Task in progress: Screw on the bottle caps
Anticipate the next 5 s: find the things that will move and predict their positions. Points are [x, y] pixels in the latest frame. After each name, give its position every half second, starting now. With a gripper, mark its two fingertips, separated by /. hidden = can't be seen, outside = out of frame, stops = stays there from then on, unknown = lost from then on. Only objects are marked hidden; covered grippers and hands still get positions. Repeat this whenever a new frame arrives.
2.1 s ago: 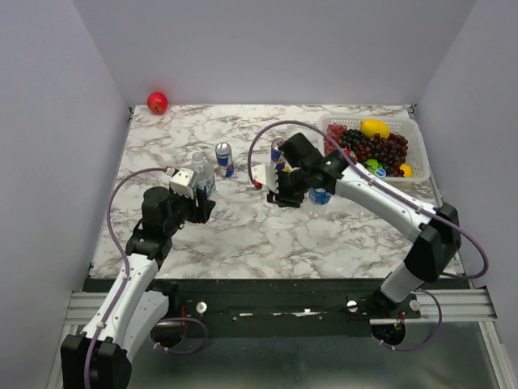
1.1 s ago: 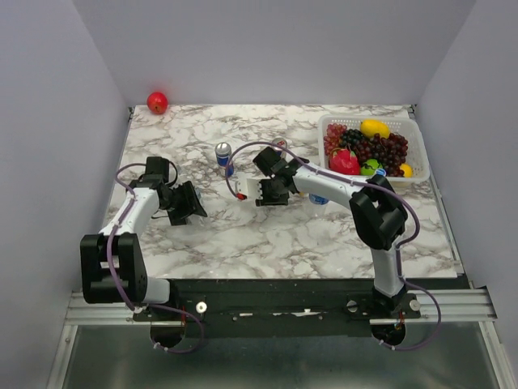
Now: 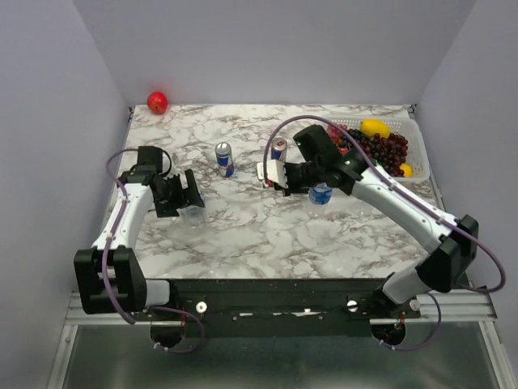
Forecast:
robot's left gripper: [180, 213]/[204, 204] [229, 171]/[241, 173] [254, 181]/[259, 185] [257, 187]/[258, 188] [257, 189]/[258, 190] [257, 191]/[259, 193] [257, 214]/[258, 217] [263, 215]/[263, 218] [264, 221]/[264, 223] [265, 219]/[265, 231] [258, 210]/[265, 235]
robot's right gripper: [278, 189]/[278, 189] [265, 194]/[265, 194] [258, 196]/[258, 196] [257, 195]/[257, 195] [258, 204]/[256, 196] [289, 189]/[296, 162] [336, 160]/[361, 140] [346, 165]/[372, 148] [345, 166]/[371, 149] stops

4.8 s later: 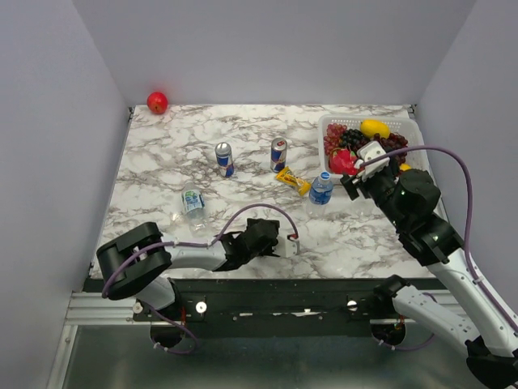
clear plastic water bottle: [193, 207] [193, 207] [193, 207] [193, 207] [194, 208] [195, 204] [196, 200] [195, 197] [194, 195] [195, 194] [204, 199]
robot's left gripper: [263, 220]/[264, 238] [208, 168]/[234, 183] [183, 213]/[208, 207] [188, 216]/[211, 210] [192, 222]/[209, 216] [197, 194]/[213, 205] [194, 204]/[209, 219] [188, 201]/[205, 214] [187, 201]/[204, 213] [188, 199]/[205, 212] [192, 198]/[207, 212]
robot's right gripper: [345, 169]/[370, 152] [333, 158]/[357, 139] [319, 155]/[341, 135] [321, 160]/[343, 140] [289, 176]/[297, 152] [270, 214]/[266, 198] [271, 224]/[262, 209] [267, 230]/[258, 219] [267, 229]/[260, 219] [266, 229]/[260, 221] [273, 228]/[268, 222]

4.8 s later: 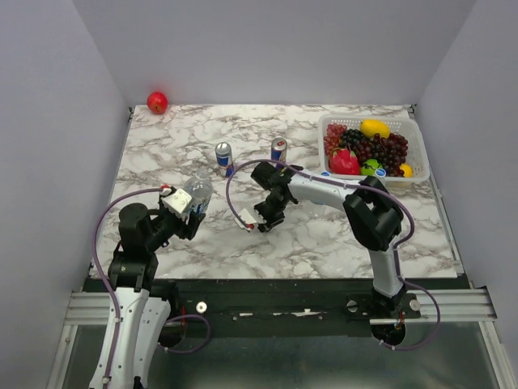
clear plastic water bottle: [197, 194] [215, 207] [249, 229] [252, 229] [251, 231] [251, 232] [249, 230] [247, 228] [245, 226] stops
robot's left gripper: [189, 200]/[205, 213] [213, 200]/[224, 218] [250, 222]/[254, 243] [252, 224]/[256, 245] [252, 224]/[256, 245] [251, 224]/[256, 244] [250, 222]/[255, 243] [246, 220]/[253, 240] [243, 221]/[251, 240] [242, 216]/[251, 234] [243, 216]/[252, 234]
robot's right gripper: [266, 231]/[261, 225] [262, 166]/[260, 156] [273, 199]/[269, 189] [260, 216]/[255, 206] [261, 220]/[255, 211] [262, 223]/[256, 214] [262, 224]/[256, 215] [259, 221]/[255, 212] [255, 219]/[254, 210] [257, 220]/[257, 207] [260, 225]/[262, 197]

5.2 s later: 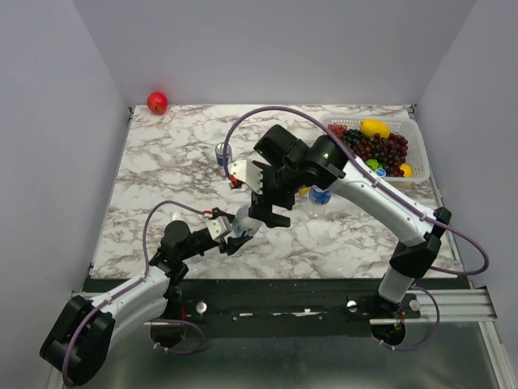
robot's right gripper: [269, 225]/[270, 194] [270, 223]/[263, 188] [260, 233]/[248, 200] [264, 234]/[251, 202] [267, 235]/[254, 203] [270, 235]/[259, 203] [280, 238]/[270, 207] [277, 218]/[272, 184] [263, 225]/[249, 192] [271, 236]/[255, 205] [277, 237]/[263, 206]

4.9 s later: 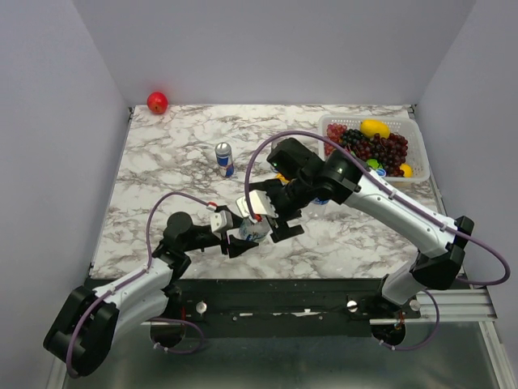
clear plastic water bottle: [254, 227] [253, 224] [256, 220] [257, 222] [256, 223] [245, 205] [249, 204] [255, 212] [257, 214] [253, 186] [250, 197]
small white bottle cap: hidden hidden [275, 212] hidden hidden hidden [264, 190] [270, 198] [270, 198] hidden [261, 176]
robot's left gripper: [254, 223]/[259, 241] [253, 220]/[258, 238] [253, 216]/[255, 236] [253, 218]/[254, 238] [252, 218]/[254, 238] [239, 201]/[248, 219] [240, 203]/[249, 221] [255, 211]/[259, 231] [257, 211]/[261, 231] [247, 189]/[261, 203] [246, 198]/[255, 216]
robot's right gripper: [275, 237]/[260, 206] [285, 238]/[276, 207] [290, 213]/[280, 180] [283, 223]/[271, 203] [274, 222]/[268, 214] [257, 195]/[259, 187] [257, 183]/[264, 167] [276, 210]/[269, 185] [267, 204]/[263, 195] [254, 158]/[260, 153] [263, 171]/[264, 153]

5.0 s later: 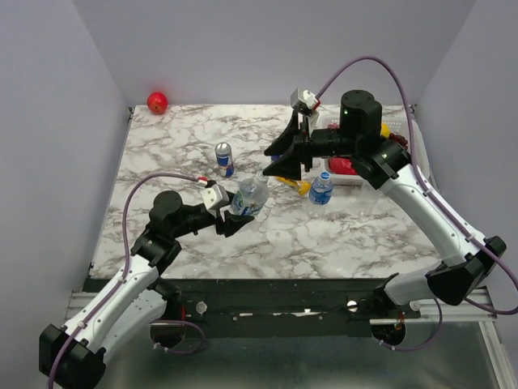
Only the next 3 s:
clear plastic water bottle: [250, 197] [253, 207] [254, 205] [255, 199] [257, 196] [263, 199] [266, 200]
small white bottle cap: [261, 176] [266, 188] [266, 186] [263, 178] [260, 173] hidden hidden
robot's left gripper: [246, 198]/[255, 216] [251, 206]/[257, 226] [252, 205]/[258, 224] [251, 197]/[261, 215] [234, 204]/[246, 231] [221, 209]/[235, 235] [219, 213]/[234, 237]
robot's right gripper: [263, 171]/[264, 153] [266, 192]/[259, 174] [265, 191]/[262, 182] [260, 183]/[260, 175] [255, 174]/[257, 166] [259, 185]/[260, 178] [261, 189]/[262, 179]

